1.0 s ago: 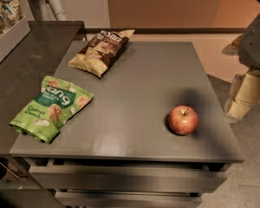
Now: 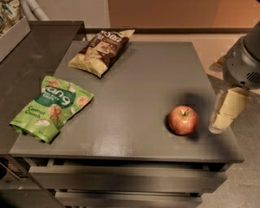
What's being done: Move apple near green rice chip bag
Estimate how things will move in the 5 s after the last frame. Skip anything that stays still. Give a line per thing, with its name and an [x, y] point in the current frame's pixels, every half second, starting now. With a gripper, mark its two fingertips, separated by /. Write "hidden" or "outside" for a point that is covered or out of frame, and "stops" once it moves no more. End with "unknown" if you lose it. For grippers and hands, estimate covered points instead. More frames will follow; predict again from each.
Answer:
red apple: [183, 120] [183, 120] [183, 120] [183, 120] [183, 120] [181, 118] [174, 113] [155, 105] [135, 101] [120, 101] [108, 103]
robot gripper: [215, 130]/[212, 67] [205, 141]/[201, 79] [198, 147]/[194, 87] [191, 150]/[188, 92] [184, 147]/[183, 99] [177, 136]/[177, 104] [171, 129]/[171, 99] [152, 122]/[153, 91] [131, 117]/[133, 87] [117, 117]/[119, 87] [105, 119]/[107, 89]

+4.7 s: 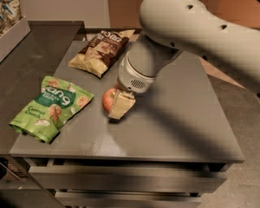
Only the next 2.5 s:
red apple: [116, 101] [104, 104] [98, 106] [93, 108] [91, 109] [90, 110]
robot gripper: [113, 118]/[115, 87] [102, 120]/[104, 90] [95, 122]/[97, 92] [91, 124]/[93, 94] [89, 129]/[92, 92] [89, 132]/[93, 89]

